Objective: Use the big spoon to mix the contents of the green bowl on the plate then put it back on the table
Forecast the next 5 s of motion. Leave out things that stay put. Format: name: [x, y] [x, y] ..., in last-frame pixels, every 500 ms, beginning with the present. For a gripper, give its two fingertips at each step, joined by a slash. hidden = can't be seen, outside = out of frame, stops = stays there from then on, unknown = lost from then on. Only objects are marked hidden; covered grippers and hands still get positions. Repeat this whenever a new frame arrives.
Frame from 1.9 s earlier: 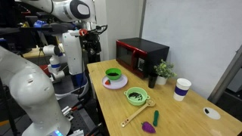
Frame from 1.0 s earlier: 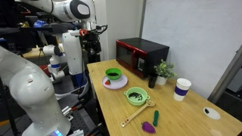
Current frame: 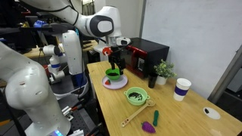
gripper: [122, 74]/[114, 70] [133, 90]/[125, 83] [136, 95]/[127, 87] [135, 95]/[127, 87] [133, 101]/[125, 92] [134, 109]/[126, 100] [137, 113]/[129, 104] [141, 113]/[132, 104] [143, 110]/[134, 102] [144, 108]/[135, 101] [148, 110]/[138, 103]

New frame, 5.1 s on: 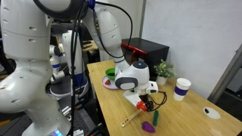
wooden spoon: [139, 112] [139, 112] [139, 112] [139, 112] [139, 112] [139, 112] [139, 112] [138, 112] [142, 111] [147, 105] [149, 91]
gripper: [148, 110]/[138, 103] [147, 111]/[137, 104] [144, 112]/[135, 104] [143, 113]/[134, 105] [143, 113]/[133, 105] [143, 114]/[133, 106] [141, 113]/[135, 108] [140, 112]/[137, 110] [142, 113]/[140, 111] [149, 107]/[146, 106] [152, 91]/[149, 90]

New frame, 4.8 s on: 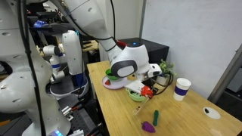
wooden spoon: [149, 97] [148, 83] [142, 74] [134, 66] [124, 64] [116, 62] [111, 64] [109, 64] [110, 64] [111, 64] [118, 62]
gripper: [151, 98]/[148, 97] [152, 82]/[149, 81] [146, 74]/[143, 73] [136, 68]/[133, 68] [126, 64]/[123, 64] [117, 63]/[114, 63] [112, 63]/[110, 64] [110, 65]/[108, 66] [110, 65]/[108, 66] [111, 64]/[109, 65] [119, 63]/[117, 64]

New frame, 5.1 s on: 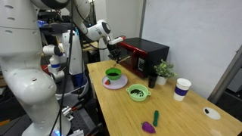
wooden spoon: [120, 62] [121, 53] [120, 49] [118, 52] [119, 55] [120, 58] [119, 60] [118, 61] [118, 61] [117, 62] [116, 63]
gripper: [120, 62]/[118, 63] [121, 53]/[119, 54] [119, 50]/[119, 51] [117, 52]/[117, 53] [117, 57]/[117, 58] [119, 60]/[118, 61] [118, 61]/[118, 62] [118, 61]/[117, 62] [118, 62]/[117, 63] [116, 63]/[116, 64] [115, 64]/[115, 65]

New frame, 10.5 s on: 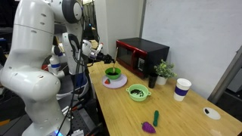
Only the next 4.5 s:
wooden spoon: [115, 60] [114, 61] [113, 62] [114, 62] [116, 62] [117, 61] [117, 56] [116, 50] [113, 47] [113, 47]
gripper: [115, 61]/[115, 62] [113, 61]/[112, 62] [112, 63]/[112, 64] [113, 63]/[113, 65] [115, 64]/[115, 65] [116, 63]/[116, 64] [116, 57]/[117, 58] [115, 50]/[115, 51] [113, 47]/[113, 48] [112, 47]/[113, 48]

